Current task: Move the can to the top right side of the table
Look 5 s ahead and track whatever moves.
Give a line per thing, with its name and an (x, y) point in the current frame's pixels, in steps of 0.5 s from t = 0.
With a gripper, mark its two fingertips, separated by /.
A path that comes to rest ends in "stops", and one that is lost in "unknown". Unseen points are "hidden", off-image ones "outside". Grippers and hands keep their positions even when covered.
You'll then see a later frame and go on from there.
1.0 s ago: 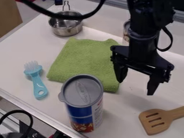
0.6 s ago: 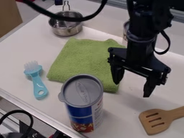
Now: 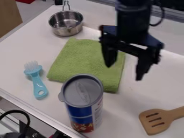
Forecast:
tall blue soup can: (83, 103) (83, 103) (83, 103) (83, 103) (83, 103) (89, 98) (97, 95) (103, 95) (117, 94) (131, 88) (142, 80)
black robot gripper: (109, 67)/(139, 80) (74, 69)/(102, 83) (49, 84)/(75, 103) (44, 100)/(69, 121) (44, 111)/(68, 132) (57, 104)/(78, 126) (67, 101)/(86, 122) (73, 99)/(91, 121) (87, 99)/(105, 119) (101, 94)/(120, 113) (113, 86)/(136, 101)

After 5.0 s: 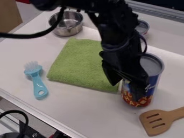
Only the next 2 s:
tall blue soup can: (142, 80) (153, 72) (162, 71) (169, 66) (174, 63)
black robot gripper: (113, 86)/(136, 101) (125, 78)/(149, 92) (134, 79)/(158, 92) (142, 76)/(166, 88) (148, 71)/(173, 83)

